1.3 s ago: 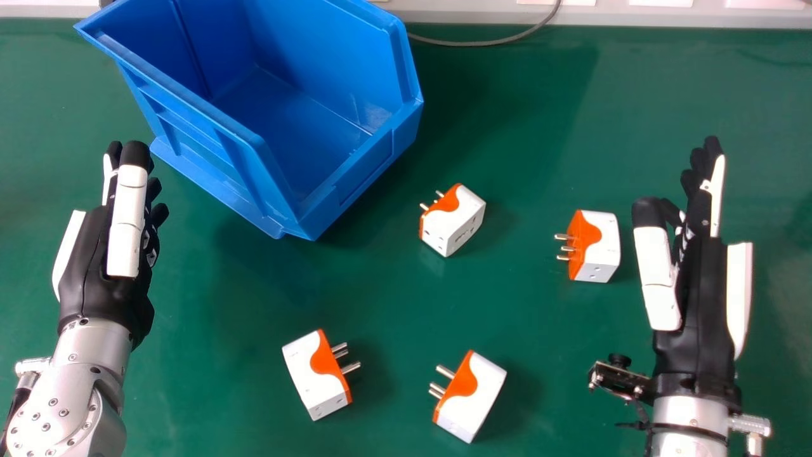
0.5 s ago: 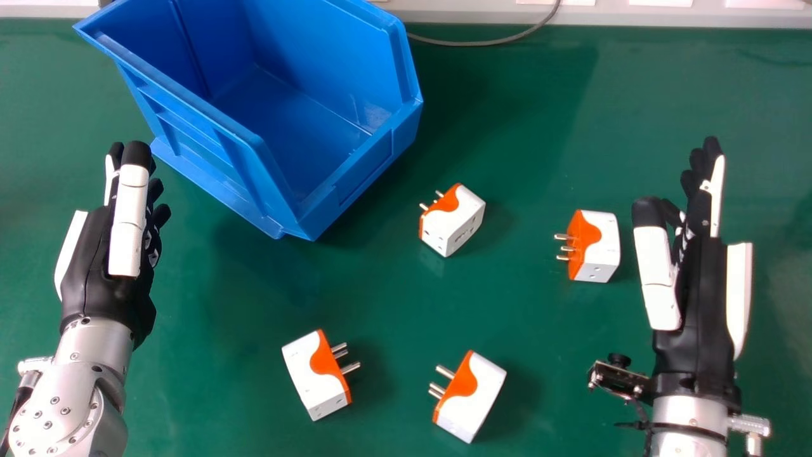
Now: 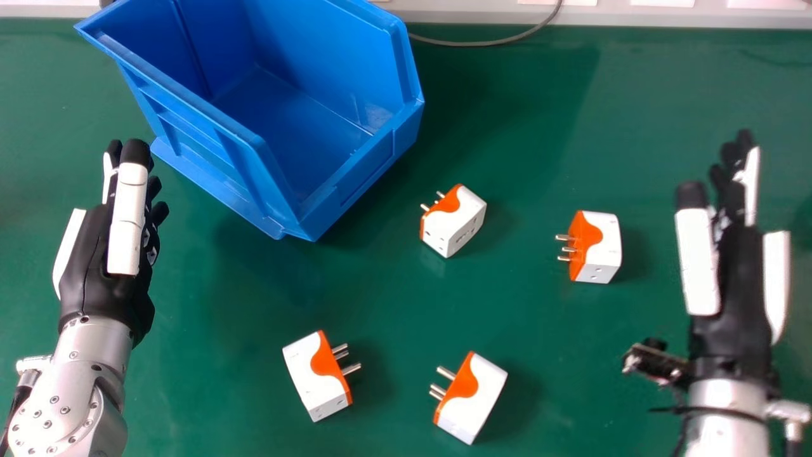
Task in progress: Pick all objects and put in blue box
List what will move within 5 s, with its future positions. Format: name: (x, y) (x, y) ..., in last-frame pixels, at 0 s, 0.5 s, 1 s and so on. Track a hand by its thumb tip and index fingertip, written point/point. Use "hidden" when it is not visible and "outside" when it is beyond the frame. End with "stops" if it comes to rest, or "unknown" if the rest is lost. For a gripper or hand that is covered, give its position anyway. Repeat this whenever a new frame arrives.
right robot hand: (690, 189)/(746, 136) (652, 222)/(700, 137) (613, 254)/(654, 138) (587, 282)/(614, 140) (612, 290)/(602, 148) (637, 298)/(590, 155) (656, 305)/(581, 162) (652, 305)/(585, 166) (647, 306)/(590, 169) (640, 305)/(588, 171) (629, 303)/(577, 169)

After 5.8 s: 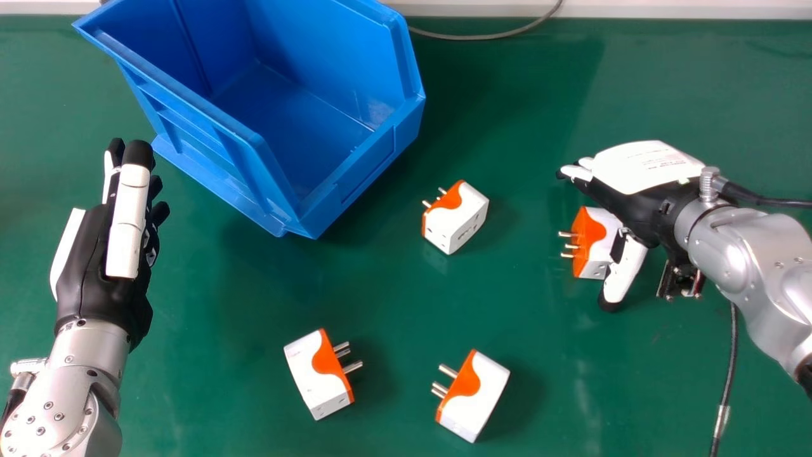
white and orange plug adapter: (595, 244) (595, 244) (595, 244) (595, 244) (591, 241) (581, 234) (579, 237) (575, 214) (565, 158) (538, 114) (476, 81)
right robot hand: (609, 303)/(562, 173) (606, 300)/(563, 168) (609, 302)/(566, 170) (608, 302)/(570, 171) (605, 292)/(574, 174) (604, 273)/(580, 190) (603, 277)/(577, 196) (596, 256)/(577, 171) (576, 206)/(570, 111) (549, 167)/(544, 63) (493, 134)/(481, 27)

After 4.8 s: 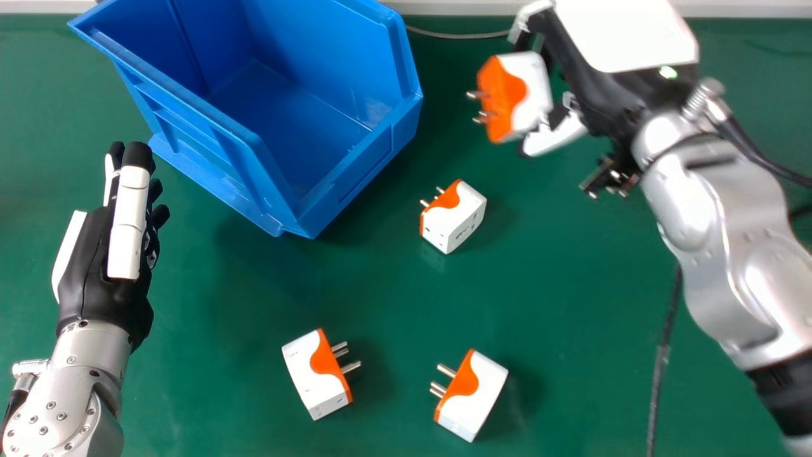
white and orange plug adapter: (513, 96) (421, 57) (388, 56) (353, 57) (338, 68) (336, 80) (314, 70) (307, 70) (313, 110) (318, 150) (318, 150)
left robot hand: (138, 150)/(118, 147) (142, 150)/(115, 149) (152, 153)/(122, 149) (162, 155)/(128, 151) (169, 158)/(132, 153) (173, 164)/(134, 159) (177, 164)/(137, 158) stops
right robot hand: (527, 150)/(518, 42) (443, 110)/(425, 5) (412, 107)/(387, 2) (381, 107)/(347, 3) (369, 113)/(328, 14) (368, 122)/(323, 27) (348, 114)/(303, 17) (343, 111)/(293, 17) (326, 122)/(282, 9) (301, 131)/(268, 0) (277, 110)/(278, 0)

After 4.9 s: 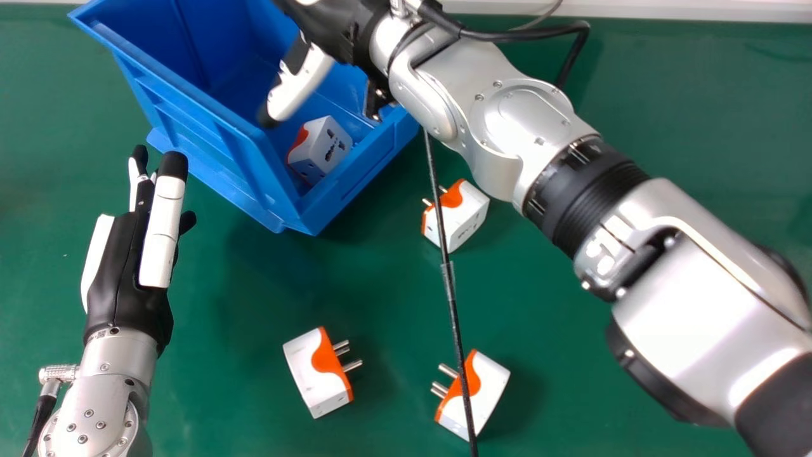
right robot hand: (266, 118)/(247, 0) (320, 79)/(400, 0) (378, 118)/(487, 0) (409, 164)/(532, 26) (402, 204)/(513, 71) (398, 229)/(493, 95) (401, 254)/(481, 125) (410, 269)/(487, 149) (408, 267)/(481, 151) (402, 258)/(467, 146) (400, 259)/(460, 151)

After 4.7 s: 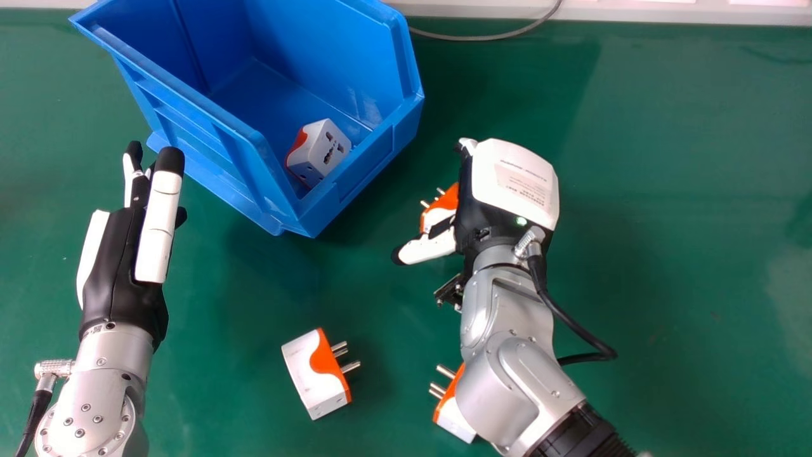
white and orange plug adapter: (453, 218) (453, 218) (453, 218) (450, 219) (447, 221) (441, 226) (434, 232) (426, 239) (426, 221) (425, 203) (413, 151)
right robot hand: (400, 256)/(462, 146) (400, 261)/(459, 154) (401, 265)/(455, 161) (403, 272)/(453, 171) (405, 273)/(452, 173) (402, 268)/(445, 174) (394, 263)/(434, 178) (387, 258)/(422, 182) (389, 239)/(422, 166) (392, 220)/(421, 150) (374, 171)/(412, 101)

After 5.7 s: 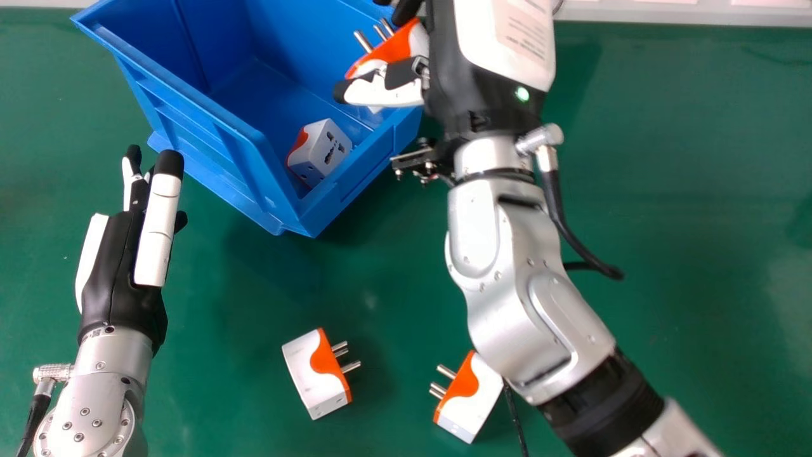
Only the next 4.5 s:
white and orange plug adapter: (391, 66) (350, 61) (315, 57) (306, 78) (306, 87) (302, 81) (260, 88) (192, 104) stops
right robot hand: (341, 93)/(396, 19) (308, 95)/(344, 12) (278, 94)/(291, 4) (276, 112)/(270, 21) (281, 121)/(269, 31) (277, 114)/(266, 23) (260, 110)/(254, 12) (235, 108)/(235, 0) (259, 86)/(311, 0) (362, 163)/(488, 0)

